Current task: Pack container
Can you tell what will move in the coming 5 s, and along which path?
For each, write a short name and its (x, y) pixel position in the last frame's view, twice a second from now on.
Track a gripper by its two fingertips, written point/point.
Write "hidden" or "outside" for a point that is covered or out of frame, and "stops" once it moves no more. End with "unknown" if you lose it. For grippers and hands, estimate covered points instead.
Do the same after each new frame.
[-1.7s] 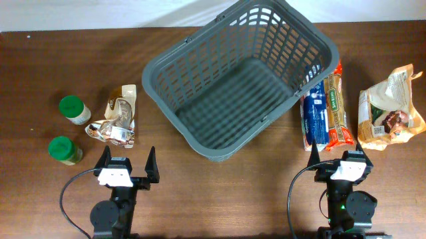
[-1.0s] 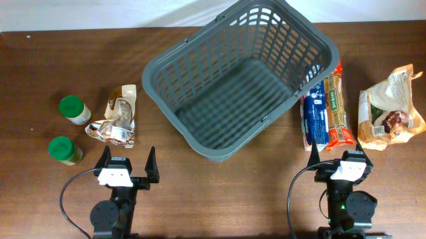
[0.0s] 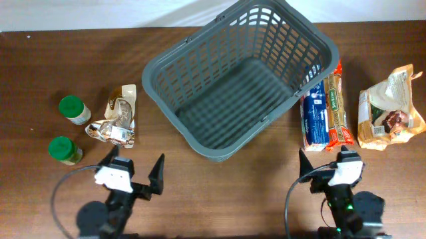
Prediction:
grey plastic basket: (240, 80) (240, 80) (240, 80) (240, 80) (240, 80) (239, 77) (236, 67) (246, 64) (248, 64) (245, 64) (227, 63)
robot's left gripper: (124, 149)/(160, 155) (92, 105)/(137, 106) (97, 78)/(132, 83) (206, 138)/(206, 138) (238, 165)/(238, 165) (244, 163)/(244, 163) (220, 143)/(220, 143) (194, 126)/(194, 126) (119, 117)/(119, 117) (91, 125)/(91, 125) (92, 128)/(92, 128)
robot's right gripper: (303, 152)/(338, 147) (328, 132)/(371, 126) (335, 94)/(359, 92) (321, 68)/(321, 68) (315, 63)/(315, 63) (299, 65)/(299, 65) (300, 76)/(300, 76) (289, 86)/(289, 86) (367, 44)/(367, 44) (342, 60)/(342, 60) (307, 57)/(307, 57)

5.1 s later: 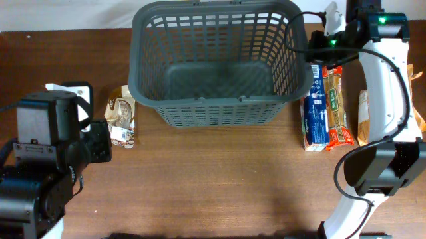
orange food bag: (390, 110) (390, 110) (390, 110) (390, 110) (390, 110) (389, 110) (383, 113) (383, 109) (390, 77) (351, 40) (270, 35)
robot's left gripper: (92, 128)/(92, 128) (74, 129)/(103, 126) (61, 125)/(111, 120) stops
robot's right gripper: (303, 57)/(303, 57) (329, 71)/(329, 71) (376, 72)/(392, 81) (411, 68)/outside (397, 79)/outside (374, 95)/(399, 109) (376, 112)/(377, 113) (375, 112)/(376, 113) (415, 73)/(416, 74) outside (253, 18)/(254, 17)

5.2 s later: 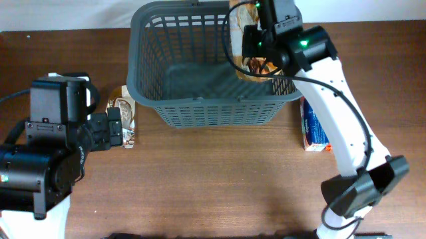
orange food bag: (256, 42) (264, 72) (250, 74) stops
red spaghetti packet: (337, 106) (337, 106) (337, 106) (337, 106) (337, 106) (337, 106) (332, 103) (292, 75) (252, 46) (212, 18) (197, 45)
robot's right gripper: (253, 41)/(255, 41) (261, 69)/(262, 69) (251, 66)/(280, 69) (315, 1)/(356, 15) (346, 65)/(379, 79) (330, 106)/(357, 118) (324, 118)/(333, 122) (331, 122)/(333, 123) (359, 44)/(361, 44) (243, 40)/(244, 39) (225, 56)/(226, 55)

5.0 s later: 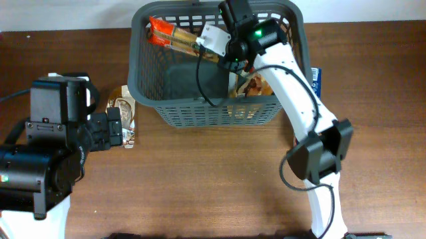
red spaghetti packet: (197, 45) (208, 69) stops
blue tissue multipack: (308, 111) (308, 111) (308, 111) (308, 111) (308, 111) (315, 105) (334, 89) (309, 72) (253, 55) (198, 37) (205, 34)
robot's right gripper: (225, 56)/(226, 55) (227, 70)/(230, 62) outside (355, 65)/(383, 79) (312, 112)/(331, 125) (300, 131)/(315, 141) (308, 137)/(310, 138) (365, 61)/(368, 62) (261, 52)/(263, 48) (234, 49)/(235, 46) (238, 50)/(241, 46)

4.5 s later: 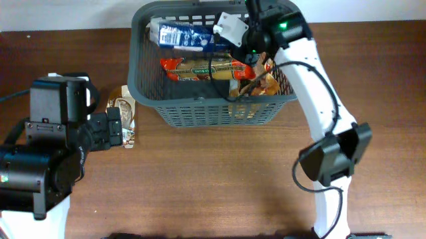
blue tissue multipack: (198, 37) (205, 34) (212, 31) (210, 41) (207, 53) (203, 66) stops
crumpled brown and cream pouch: (116, 119) (116, 119) (116, 119) (116, 119) (116, 119) (116, 119) (116, 119) (116, 119) (115, 119) (110, 104) (120, 73)
robot's left gripper: (60, 125)/(111, 120) (60, 125)/(111, 120) (60, 125)/(110, 120) (60, 125)/(111, 120) (60, 123)/(110, 118) (57, 103)/(107, 96) (78, 106)/(107, 105) (98, 120)/(123, 124) (105, 127)/(127, 132) (123, 127)/(124, 127) (84, 38)/(85, 39)
robot's right gripper: (234, 49)/(235, 46) (238, 50)/(241, 46) (249, 46)/(251, 43) (242, 58)/(262, 39) (366, 6)/(416, 7) (398, 57)/outside (387, 68)/(418, 88) stops

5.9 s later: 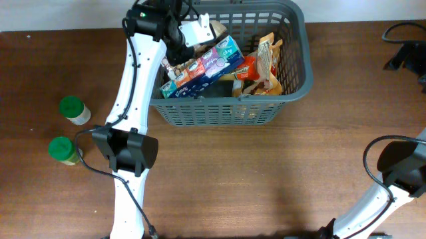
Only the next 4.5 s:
white jar with green lid: (75, 110) (75, 110) (75, 110) (75, 110) (75, 110) (75, 110) (75, 111) (99, 93) (141, 63) (182, 32)
robot's left gripper: (186, 49)/(188, 52) (127, 19)/(160, 47) (35, 86)/(74, 77) (58, 109)/(88, 97) (68, 114)/(95, 102) (72, 121)/(97, 111) (72, 122)/(91, 115) (71, 119)/(88, 113) (55, 41)/(79, 40) (172, 26)/(188, 47)

